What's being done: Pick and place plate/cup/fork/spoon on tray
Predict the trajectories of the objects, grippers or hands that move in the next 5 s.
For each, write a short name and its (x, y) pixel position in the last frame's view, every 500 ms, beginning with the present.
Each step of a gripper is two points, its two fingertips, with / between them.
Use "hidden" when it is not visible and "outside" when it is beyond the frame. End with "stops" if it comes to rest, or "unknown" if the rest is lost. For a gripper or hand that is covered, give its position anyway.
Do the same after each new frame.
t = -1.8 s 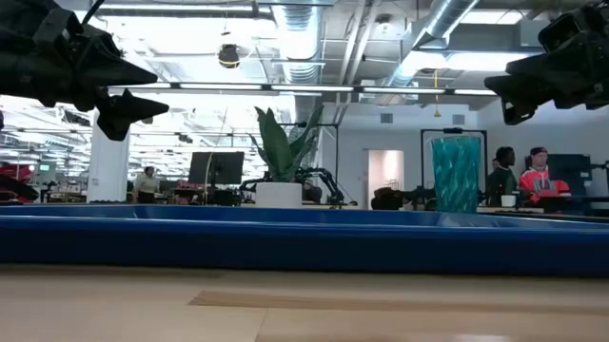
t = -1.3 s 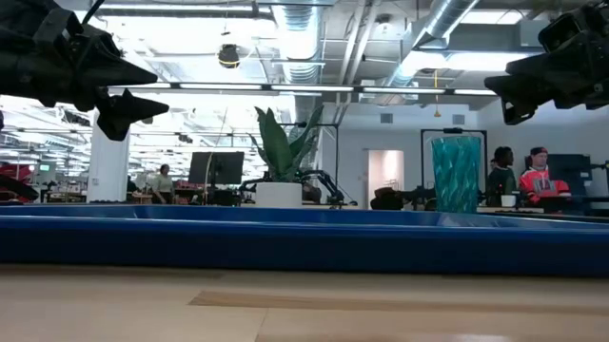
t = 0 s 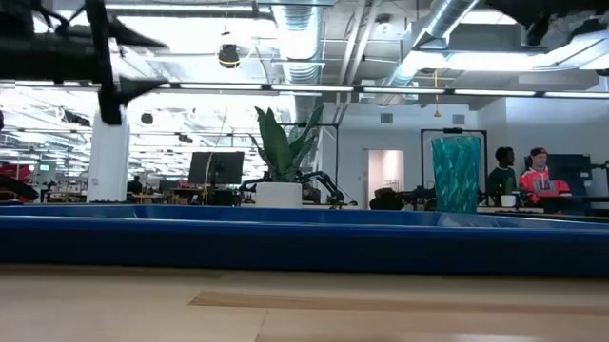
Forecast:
teal faceted cup: (457, 180) (457, 180) (457, 180) (457, 180) (447, 160) (432, 129) (362, 114) (257, 111) (248, 132) (245, 152) (243, 156)
robot's left gripper: (170, 77)/(169, 44) (189, 33)/(198, 1) (210, 33)/(226, 13) (171, 25)/(186, 6) (168, 25)/(184, 7) (168, 28)/(185, 12) (163, 34)/(180, 21) (145, 47)/(161, 39) stops
robot's right gripper: outside/(483, 3) (496, 31)/(514, 35) (468, 95)/(489, 98) (462, 132)/(482, 132) (477, 161)/(490, 162) (464, 135)/(465, 135) (369, 82)/(369, 82) (276, 102)/(277, 103) (269, 112)/(269, 113) (265, 139)/(267, 140) (258, 135)/(265, 140)

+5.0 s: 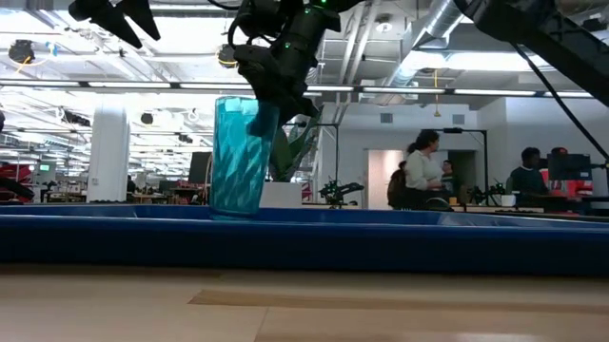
teal faceted cup: (243, 156) (236, 157) (235, 157) (235, 157) (235, 157) (228, 157) (217, 157) (213, 157) (205, 157) (200, 157) (200, 157)
robot's left gripper: (142, 47)/(159, 40) (142, 47)/(159, 40) (138, 46)/(155, 39) (117, 25)/(132, 13) (121, 23)/(136, 10) stops
robot's right gripper: (258, 135)/(265, 140) (242, 120)/(255, 130) (276, 40)/(284, 49) outside (321, 126)/(321, 127) (275, 174)/(275, 174) (242, 169)/(243, 169) (242, 164)/(242, 164) (234, 146)/(234, 146) (374, 131)/(379, 136) (589, 166)/(582, 170)

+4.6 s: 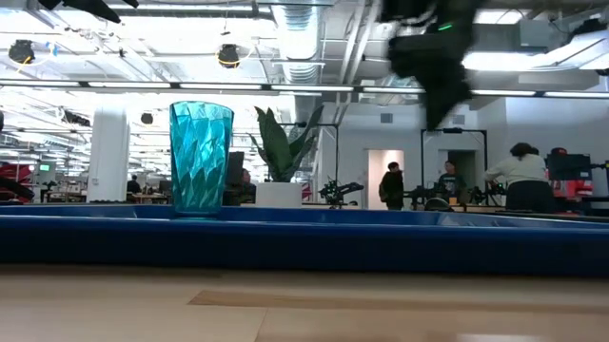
teal faceted cup: (200, 157) (200, 157) (200, 157) (200, 157) (200, 157) (193, 158) (187, 159) stops
dark blue plate: hidden hidden hidden hidden hidden hidden (579, 215) (476, 183) (372, 150) (273, 143) (223, 181)
blue tray: (304, 239) (304, 239) (304, 239) (304, 239) (304, 239) (291, 238) (278, 236) stops
robot's right gripper: (427, 130)/(434, 134) outside outside outside outside outside outside outside (437, 113)/(437, 113) (353, 149)/(354, 150) (318, 178)/(319, 179)

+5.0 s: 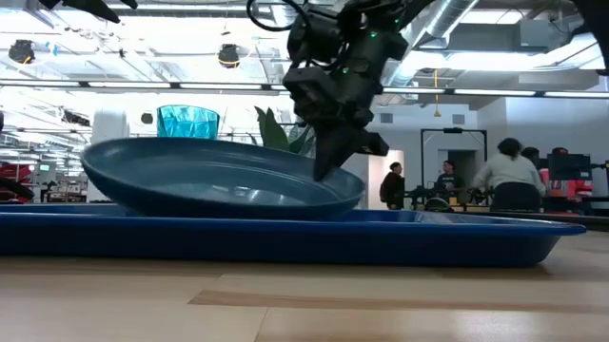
dark blue plate: (223, 181) (203, 202) (206, 204) (196, 205) (177, 204) (158, 203) (137, 202) stops
robot's right gripper: (318, 178)/(319, 179) (301, 168)/(312, 177) (361, 142)/(368, 149) (383, 184)/(384, 184) (357, 221)/(358, 222) (306, 195)/(307, 196) (302, 158)/(304, 159) (393, 154)/(400, 155) (336, 183)/(355, 185) (339, 206)/(357, 206) (340, 188)/(357, 189)

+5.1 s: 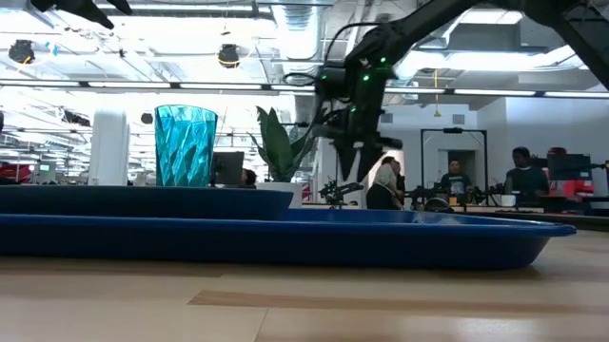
robot's left gripper: (115, 28)/(132, 16) (165, 13)/outside (281, 96)/(298, 89) (337, 151)/(357, 149) (357, 193)/(379, 196) (340, 195)/(362, 198) (335, 207)/(358, 211) (337, 210)/(361, 212) (341, 222)/(356, 223) (345, 223)/(346, 223) (361, 208)/(362, 208)
robot's right gripper: (345, 181)/(360, 182) (430, 155)/(444, 157) (451, 135)/(465, 140) (452, 134)/(465, 139) (451, 131)/(463, 137) (450, 129)/(461, 135) (450, 128)/(461, 134) (451, 127)/(460, 132) (452, 123)/(460, 129) (444, 116)/(452, 123) (460, 120)/(470, 123)

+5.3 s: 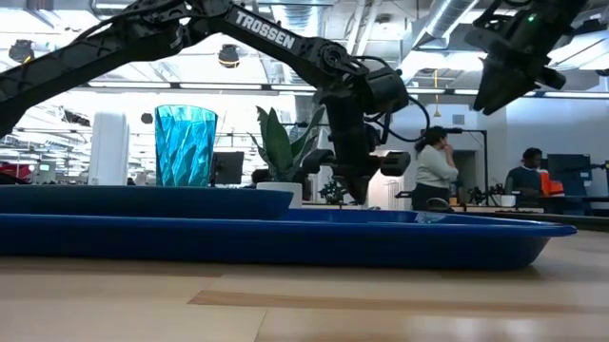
robot's left gripper: (362, 201)/(362, 201) (354, 195)/(376, 197) (344, 211)/(370, 214) (347, 218)/(358, 220) (352, 222)/(352, 222) (360, 216)/(360, 216) (357, 188)/(357, 188) (315, 82)/(315, 82) outside outside outside
robot's right gripper: (475, 108)/(485, 112) (473, 109)/(485, 115) (472, 110)/(482, 115) (463, 100)/(472, 107) (457, 94)/(467, 102) (460, 117)/(472, 122) (441, 163)/(460, 173) (396, 188)/(413, 193) (388, 208)/(403, 212) (391, 209)/(398, 211) (393, 208)/(393, 208)

